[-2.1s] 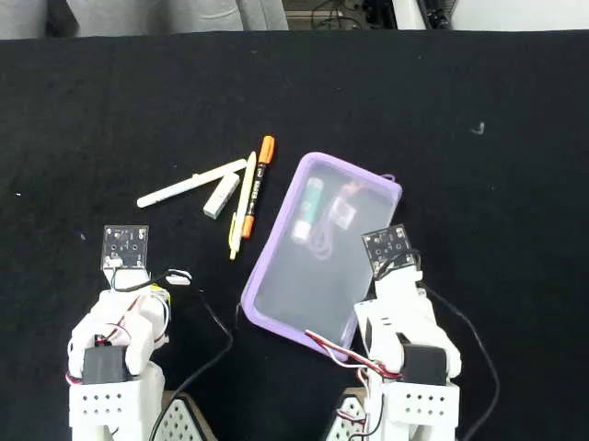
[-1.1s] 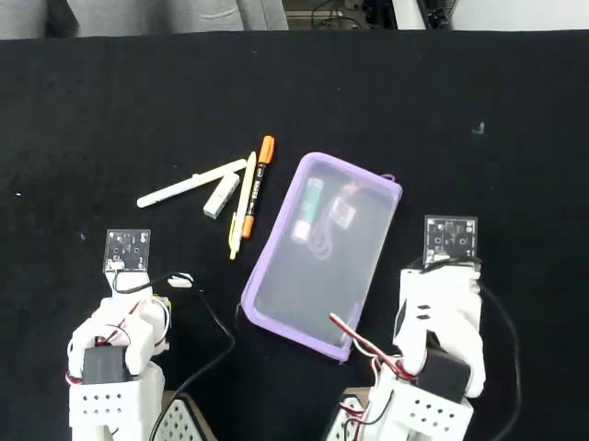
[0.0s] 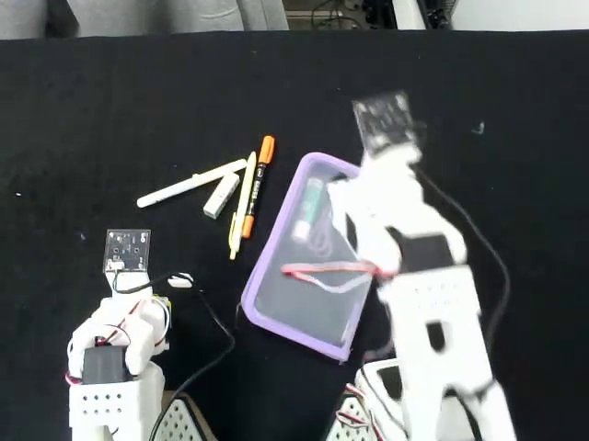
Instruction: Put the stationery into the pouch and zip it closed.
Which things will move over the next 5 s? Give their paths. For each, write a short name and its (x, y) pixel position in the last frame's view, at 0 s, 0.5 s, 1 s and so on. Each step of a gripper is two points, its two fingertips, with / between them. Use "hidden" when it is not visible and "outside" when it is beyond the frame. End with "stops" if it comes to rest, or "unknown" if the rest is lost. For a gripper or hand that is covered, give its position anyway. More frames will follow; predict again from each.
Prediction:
purple translucent zipper pouch: (321, 255) (321, 255) (331, 258) (340, 261) (361, 270) (362, 269) (362, 269) (398, 278) (407, 280) stops
right gripper: (357, 152)/(412, 138) (294, 129)/(341, 114) (308, 148)/(349, 133) (322, 168)/(358, 152) (363, 194)/(397, 177) (379, 187)/(412, 171) (311, 202)/(341, 182) (373, 217)/(400, 200) (385, 226)/(412, 210) (378, 224)/(405, 207) (377, 211)/(405, 192)

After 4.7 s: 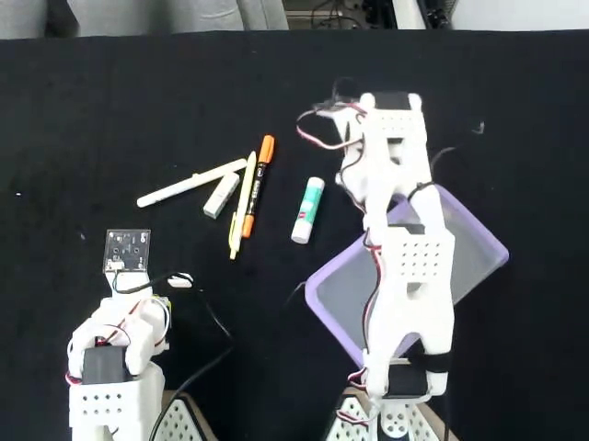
purple translucent zipper pouch: (407, 280) (407, 280) (407, 280) (407, 280) (395, 274) (377, 263) (361, 224) (364, 189) (385, 170) (400, 145) (376, 101)
right gripper: (378, 220)/(405, 202) (376, 204)/(405, 186) (384, 205)/(412, 188) (391, 207)/(419, 190) (394, 180)/(423, 164) (394, 134)/(425, 118) (396, 54)/(433, 42) (393, 10)/(431, 5) outside outside outside

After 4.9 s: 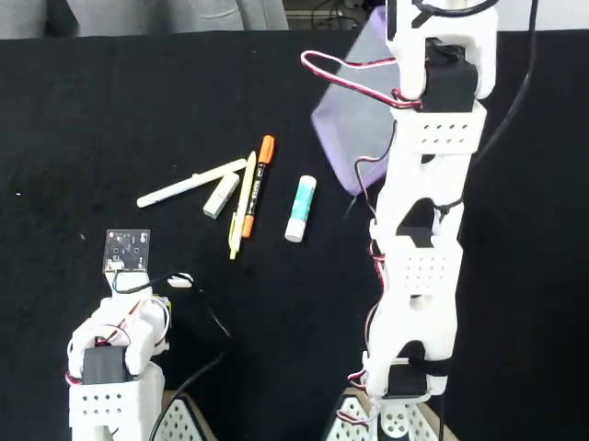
purple translucent zipper pouch: (379, 101) (365, 100) (352, 99) (354, 167) (355, 235) (354, 275) (343, 231) (339, 230) (329, 234) (305, 245) (296, 250)
left gripper: (135, 287)/(144, 287) (135, 287)/(144, 287) (135, 287)/(144, 287) (135, 287)/(144, 287) (135, 287)/(144, 287) (135, 287)/(144, 287) (135, 286)/(144, 286) (167, 261)/(175, 262) (206, 216)/(213, 218) (186, 194)/(194, 194) (171, 183)/(191, 179)
right gripper: outside outside outside outside outside (460, 93)/(497, 101) (388, 90)/(423, 86) (383, 74)/(416, 71) (370, 85)/(401, 80) (339, 113)/(364, 102) (329, 145)/(352, 132)

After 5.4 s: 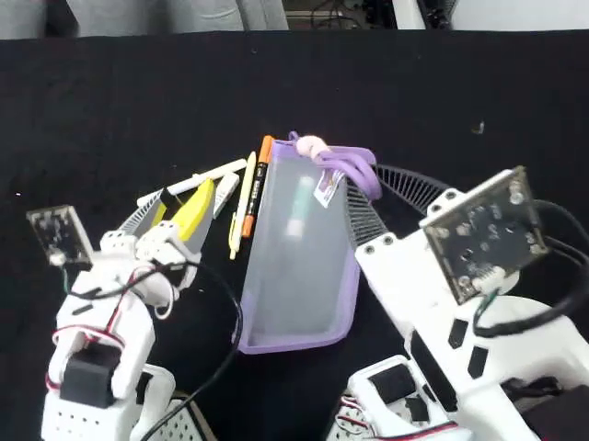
purple translucent zipper pouch: (307, 246) (302, 248) (296, 243) (316, 228) (329, 216) (327, 147) (318, 86) (320, 106) (326, 144) (327, 158) (327, 175)
left gripper: (165, 188)/(210, 179) (182, 172)/(218, 153) (166, 187)/(196, 172) (155, 198)/(180, 183) (159, 209)/(183, 194) (167, 216)/(192, 202) (172, 217)/(196, 204) stops
right gripper: (348, 176)/(373, 165) (349, 204)/(371, 191) (333, 186)/(354, 170) outside outside outside outside outside (297, 22)/(322, 9) (278, 31)/(304, 17) (279, 63)/(304, 49)

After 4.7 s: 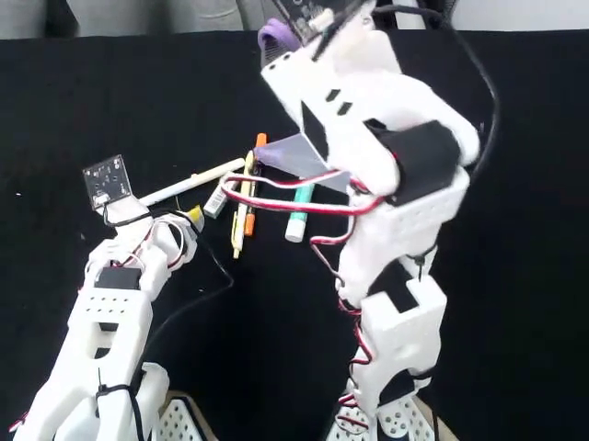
purple translucent zipper pouch: (327, 161) (327, 184) (304, 194) (302, 196) (316, 193) (318, 192) stops
left gripper: (174, 218)/(199, 206) (174, 218)/(199, 206) (175, 220)/(200, 209) (183, 232)/(210, 229) (198, 252)/(227, 261) (198, 236)/(229, 245) (218, 239)/(253, 256) (220, 238)/(260, 262) (224, 228)/(260, 255) (227, 228)/(260, 253) (228, 231)/(259, 253)
right gripper: (268, 35)/(294, 20) (287, 82)/(311, 69) (265, 140)/(287, 127) (262, 167)/(283, 155) (272, 175)/(292, 163) stops

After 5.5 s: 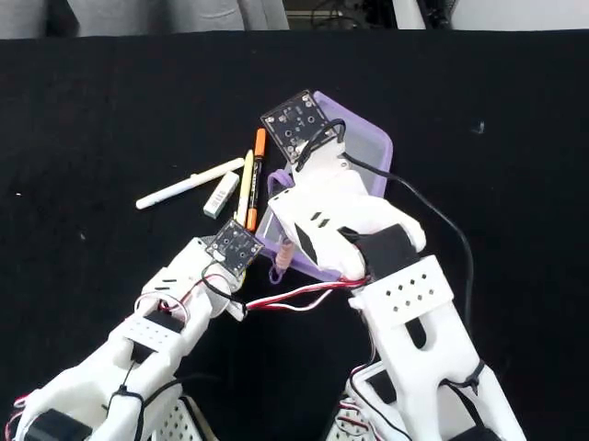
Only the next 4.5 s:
purple translucent zipper pouch: (323, 187) (322, 187) (323, 181) (325, 177) (325, 175) (325, 172) (326, 168) (323, 160) (321, 163) (327, 167)
left gripper: (230, 234)/(258, 253) (226, 229)/(259, 251) (227, 221)/(261, 243) (228, 214)/(262, 236) (229, 210)/(263, 233) (236, 208)/(267, 230) (247, 209)/(271, 223) (247, 194)/(251, 197) (237, 196)/(248, 204) (230, 194)/(248, 205)
right gripper: (274, 179)/(294, 167) (274, 179)/(294, 167) (274, 179)/(294, 167) (274, 179)/(294, 167) (274, 179)/(294, 167) (274, 179)/(294, 167) (274, 179)/(294, 167) (274, 179)/(294, 167) (316, 173)/(338, 162) (330, 224)/(351, 208)

